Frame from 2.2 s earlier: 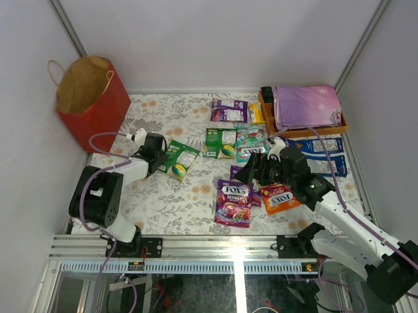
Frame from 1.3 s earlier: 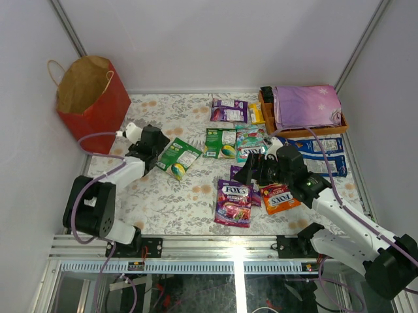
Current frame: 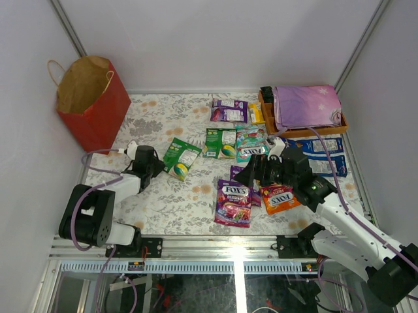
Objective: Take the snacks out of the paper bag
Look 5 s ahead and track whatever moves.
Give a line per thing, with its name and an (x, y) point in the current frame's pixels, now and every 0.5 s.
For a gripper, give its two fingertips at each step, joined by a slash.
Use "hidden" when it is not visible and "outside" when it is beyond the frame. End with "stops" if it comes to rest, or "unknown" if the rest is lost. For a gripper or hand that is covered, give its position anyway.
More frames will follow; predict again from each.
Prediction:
green snack packet: (181, 159) (179, 159) (180, 157) (180, 155) (183, 152) (185, 150) (188, 147) stops
purple and pink Fox's berries bag: (234, 203) (234, 203) (234, 203) (234, 203) (234, 203) (234, 203) (234, 203) (234, 203) (233, 203) (232, 202) (224, 177)
robot's left gripper: (161, 165)/(163, 163) (160, 167)/(161, 165) (169, 167)/(170, 164) (167, 167)/(167, 167) (174, 159)/(174, 159) (174, 158)/(174, 158) (173, 163)/(177, 144) (188, 188)/(200, 182) (215, 202)/(224, 203) (223, 204)/(223, 204) (216, 182)/(216, 182)
robot's right gripper: (234, 177)/(250, 176) (234, 177)/(250, 175) (234, 178)/(250, 176) (234, 180)/(250, 178) (235, 181)/(250, 179) (235, 182)/(251, 179) (239, 189)/(256, 188) (242, 197)/(255, 197) (244, 193)/(256, 193) (244, 192)/(256, 191) (245, 190)/(257, 189)

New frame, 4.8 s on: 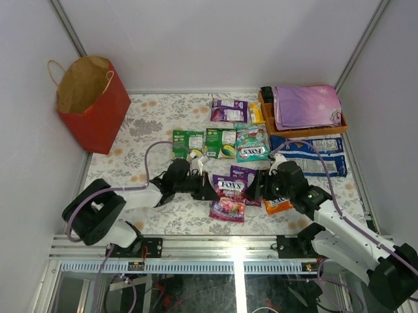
purple and pink Fox's berries bag: (229, 198) (216, 137) (200, 106) (195, 105) (188, 108) (188, 112) (189, 113) (189, 113) (189, 113) (191, 114) (194, 114)
robot's left gripper: (220, 198)/(220, 198) (207, 136)/(207, 136) (189, 94)/(189, 94) (183, 102)/(183, 102) (175, 106)/(175, 106) (176, 112)/(176, 112) (163, 108)/(175, 103) (165, 102)/(169, 101) (163, 108)/(163, 108) (171, 108)/(171, 108) (173, 109)/(175, 109)
robot's right gripper: (245, 192)/(257, 191) (244, 189)/(256, 188) (242, 191)/(254, 188) (240, 196)/(252, 193) (239, 197)/(250, 194) (238, 197)/(249, 194) (237, 198)/(248, 195) (237, 198)/(248, 196) (238, 199)/(248, 196) stops

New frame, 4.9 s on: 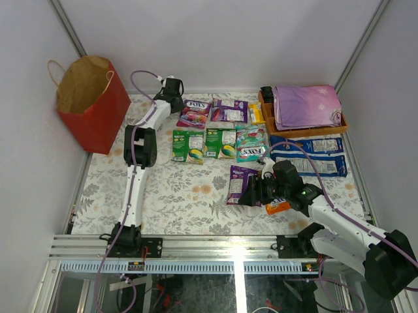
robot's left gripper: (175, 108)/(175, 108) (155, 123)/(164, 118) (171, 124)/(180, 120) (178, 120)/(186, 118) (161, 125)/(177, 120) (168, 146)/(177, 143) (176, 142)/(176, 142) (173, 142)/(173, 142) (173, 139)/(173, 139) (168, 140)/(176, 131) (178, 130)/(178, 130)

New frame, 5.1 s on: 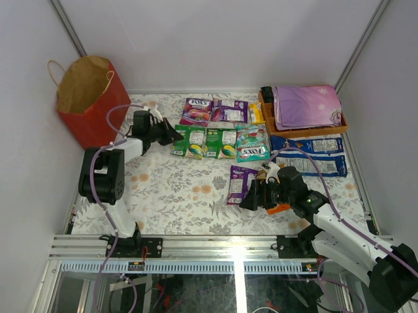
purple candy bag with white labels: (245, 186) (245, 186) (245, 186) (245, 186) (245, 186) (247, 186) (249, 187) (250, 187) (248, 188) (238, 184) (230, 181)
robot's left gripper: (184, 137)/(184, 137) (193, 149)/(193, 149) (190, 140)/(190, 140) (186, 150)/(186, 150) (184, 138)/(184, 138) (220, 162)/(232, 162) (223, 187)/(235, 188) (239, 190)/(243, 188) (238, 192)/(238, 192) (224, 185)/(224, 185) (214, 183)/(214, 183)
robot's right gripper: (239, 205)/(252, 203) (239, 205)/(252, 203) (239, 205)/(252, 203) (239, 206)/(252, 204) (238, 205)/(252, 203) (246, 191)/(263, 189) (250, 192)/(267, 190) (250, 192)/(267, 191) (249, 194)/(266, 192) (249, 195)/(266, 194) (246, 194)/(262, 194)

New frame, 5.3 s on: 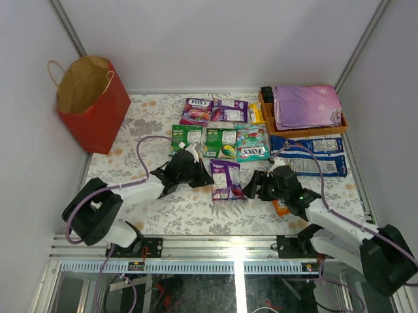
purple candy bag with white labels: (227, 180) (225, 183) (223, 185) (222, 186) (220, 187) (217, 187) (214, 179) (196, 133) (176, 110) (168, 114) (168, 114)
robot's left gripper: (214, 181)/(214, 181) (214, 184)/(214, 184) (211, 188)/(211, 188) (206, 186)/(219, 183) (215, 192)/(221, 188) (213, 191)/(214, 191) (212, 188)/(213, 187) (192, 134)/(193, 134) (166, 108)/(167, 107) (157, 117)/(161, 115) (133, 114)/(147, 108)
robot's right gripper: (242, 191)/(256, 192) (235, 186)/(244, 188) (236, 190)/(236, 190) (236, 192)/(236, 192) (235, 193)/(235, 193) (235, 189)/(240, 191) (234, 191)/(234, 191) (242, 197)/(242, 197) (243, 205)/(243, 205) (242, 210)/(242, 210) (239, 209)/(240, 209)

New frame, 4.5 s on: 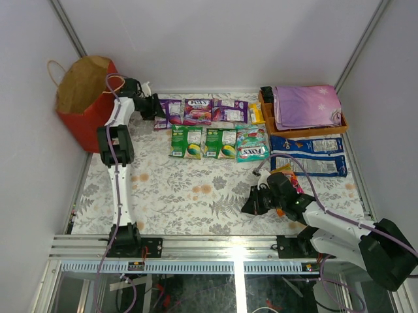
robot's left gripper: (156, 117)/(163, 115) (134, 114)/(147, 108) (157, 116)/(173, 110) (157, 113)/(172, 106) (158, 110)/(174, 105) (156, 109)/(173, 104) (169, 88)/(191, 84) (238, 165)/(257, 171) (252, 172)/(266, 177) (263, 171)/(270, 174) (264, 175)/(265, 176)
robot's right gripper: (241, 210)/(242, 210) (239, 210)/(240, 209) (239, 209)/(239, 209) (239, 210)/(239, 210) (240, 210)/(240, 210) (237, 207)/(239, 207) (248, 173)/(258, 170) (276, 164)/(282, 167) (285, 163)/(289, 167) stops

